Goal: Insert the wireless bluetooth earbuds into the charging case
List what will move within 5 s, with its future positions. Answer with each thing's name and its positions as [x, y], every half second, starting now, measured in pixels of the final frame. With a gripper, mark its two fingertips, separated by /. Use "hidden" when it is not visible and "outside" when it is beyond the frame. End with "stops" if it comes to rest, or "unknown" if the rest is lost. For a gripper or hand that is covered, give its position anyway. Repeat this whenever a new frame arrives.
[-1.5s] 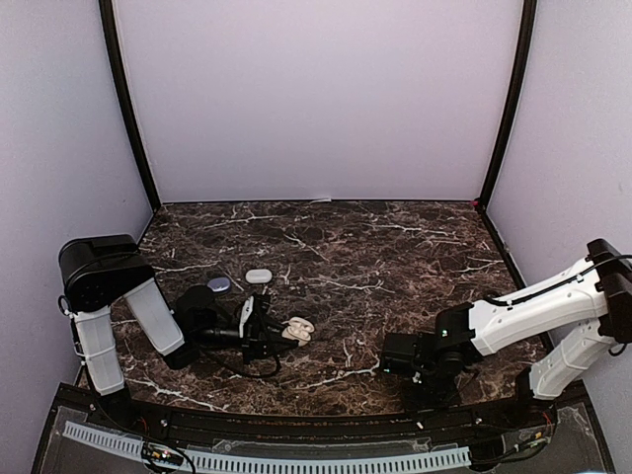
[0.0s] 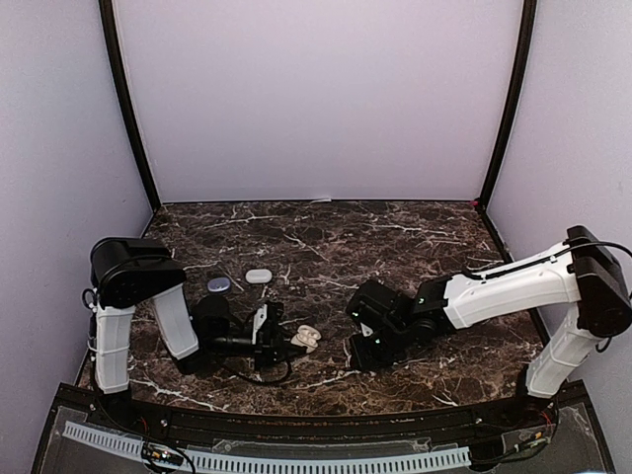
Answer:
white wireless earbud: [348, 363] [348, 360] [348, 356] [339, 348] [329, 338] hidden hidden hidden [353, 352] stops
robot's left gripper: [304, 341]/[304, 350] [309, 344]/[310, 353] [306, 342]/[308, 356] [281, 342]/[288, 365] [279, 299]/[294, 322] [270, 278]/[294, 289] [284, 313]/[303, 315] [283, 315]/[302, 317] [284, 317]/[302, 321] [292, 321]/[310, 325] [290, 324]/[309, 328]
robot's right gripper: [352, 364]/[359, 363] [344, 352]/[350, 351] [345, 347]/[351, 346] [341, 341]/[348, 341] [325, 330]/[331, 329] [317, 319]/[322, 316] [337, 339]/[343, 336] [343, 355]/[360, 344] [356, 362]/[377, 342] [365, 363]/[372, 355] [351, 355]/[353, 352]

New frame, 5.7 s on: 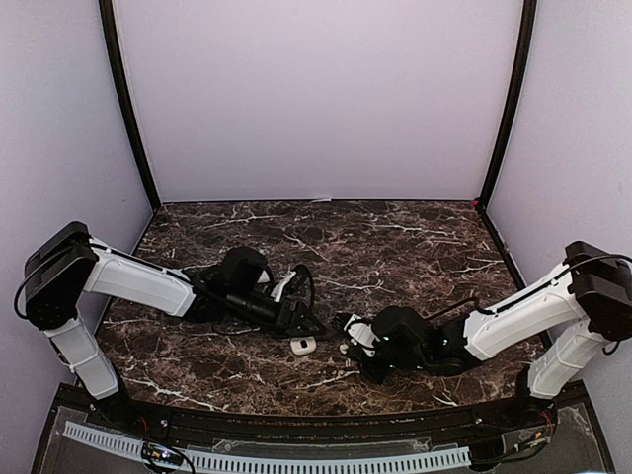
cream earbud charging case: [303, 344] [303, 344] [303, 344] [303, 344] [303, 344] [303, 344] [303, 344] [303, 344] [302, 344] [296, 349] [290, 355]
white wireless earbud: [344, 348] [339, 341] [336, 336] [334, 338] [334, 339] [318, 327] [280, 318] [269, 324] [269, 328] [269, 332] [268, 337]
robot's left gripper: [309, 333]/[324, 332] [323, 335]/[334, 329] [328, 336]/[338, 328] [332, 338]/[337, 332] [332, 337]/[336, 334] [318, 326]/[321, 324] [273, 311]/[276, 310] [264, 318]/[268, 318] [264, 322]/[268, 321] [263, 328]/[267, 327] [264, 332]/[268, 331]
robot's right gripper: [348, 354]/[348, 353] [342, 347]/[342, 347] [339, 342]/[339, 342] [338, 340]/[338, 340] [338, 341]/[338, 340] [337, 347]/[343, 337] [317, 345]/[327, 328] [306, 346]/[317, 330] [305, 349]/[313, 335] [298, 352]/[302, 341] [292, 365]/[297, 351]

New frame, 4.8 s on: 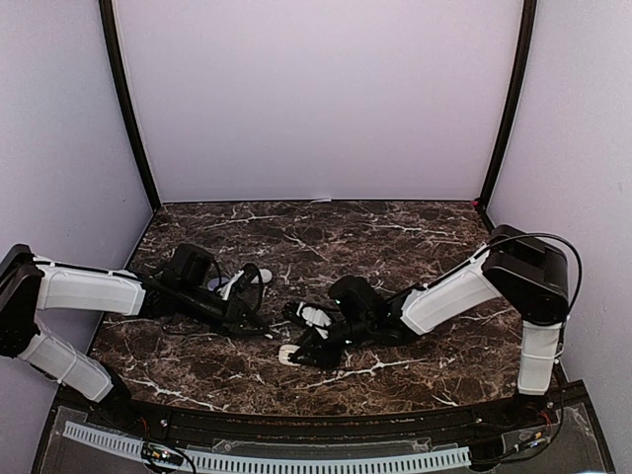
cream earbud charging case: [290, 355] [289, 355] [297, 350] [306, 346] [314, 342] [311, 343] [308, 345] stops
white wireless earbud: [269, 336] [268, 340] [271, 347] [275, 354] [279, 361] [288, 360] [295, 358] [297, 357] [299, 356] stops
robot's left gripper: [264, 331]/[267, 330] [263, 335]/[267, 334] [265, 342]/[269, 342] [265, 347]/[268, 347] [275, 357]/[278, 357] [288, 356]/[292, 356] [291, 353]/[294, 353] [292, 352]/[295, 352] [295, 351]/[299, 351] stops
robot's right gripper: [293, 361]/[297, 348] [291, 363]/[296, 349] [288, 363]/[291, 353] [306, 358]/[309, 350] [316, 350]/[320, 343] [314, 351]/[319, 344] [312, 359]/[320, 346] [306, 355]/[316, 340] [304, 351]/[313, 340] stops

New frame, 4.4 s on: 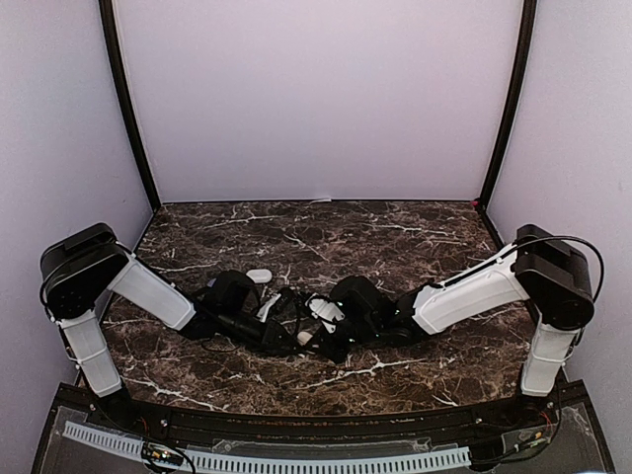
white wireless earbud: [301, 355] [302, 357] [303, 358] [304, 360] [304, 362] [305, 361] [298, 351] [292, 341] [290, 335] [292, 338] [297, 345]
robot's left gripper: [297, 351]/[300, 351] [297, 352]/[301, 352] [298, 353]/[301, 353] [298, 354]/[301, 354] [299, 356]/[302, 356] [299, 355]/[303, 356] [289, 343]/[292, 343] [288, 336]/[292, 339] [283, 325]/[286, 331] [291, 336]/[293, 344] [294, 343]/[295, 350]
robot's right gripper: [307, 348]/[312, 341] [307, 350]/[313, 344] [304, 350]/[310, 344] [306, 347]/[311, 343] [303, 345]/[307, 342] [310, 343]/[313, 342] [319, 342]/[321, 343] stops

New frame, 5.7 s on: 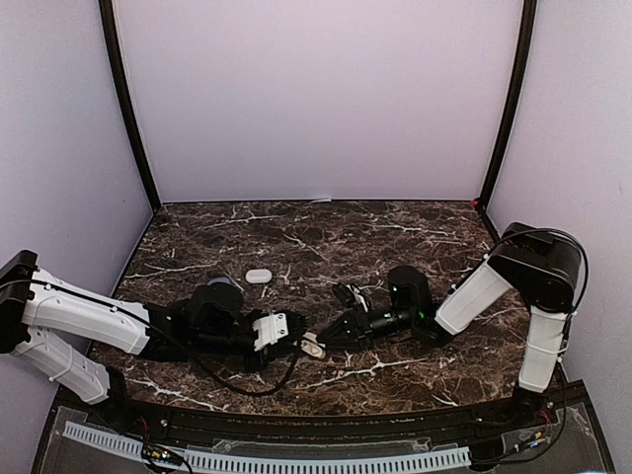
robot's left gripper: [297, 340]/[298, 348] [297, 338]/[298, 346] [297, 337]/[298, 345] [298, 341]/[298, 349] [298, 342]/[298, 351] [299, 345]/[300, 353] [298, 338]/[299, 347] [299, 340]/[300, 348] [301, 341]/[302, 352] [301, 338]/[302, 355] [282, 322]/[291, 355]

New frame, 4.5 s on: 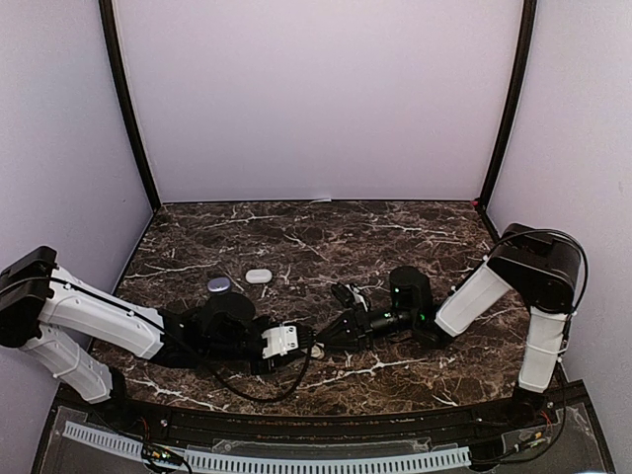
cream earbud charging case: [312, 347] [311, 346] [306, 343] [300, 342] [299, 341] [299, 342] [294, 338] [296, 341] [297, 344] [298, 347] [294, 339]
white wireless earbud: hidden [305, 347] [301, 344] [293, 343] [292, 342] [293, 343] [289, 339] hidden hidden hidden hidden
robot's left gripper: [300, 338]/[302, 355] [280, 322]/[289, 355] [272, 336]/[281, 366] [274, 330]/[278, 361] [282, 338]/[280, 370] [290, 333]/[288, 364] [298, 336]/[297, 356] [298, 338]/[296, 358] [298, 344]/[296, 358] [298, 345]/[297, 358] [293, 340]/[294, 352]
robot's right gripper: [318, 341]/[319, 344] [317, 342]/[319, 345] [315, 339]/[316, 342] [309, 338]/[309, 340] [308, 336]/[308, 339] [308, 337]/[309, 340] [304, 333]/[305, 336] [305, 337]/[305, 339] [305, 338]/[306, 341] [305, 340]/[307, 343] [307, 329]/[313, 328]

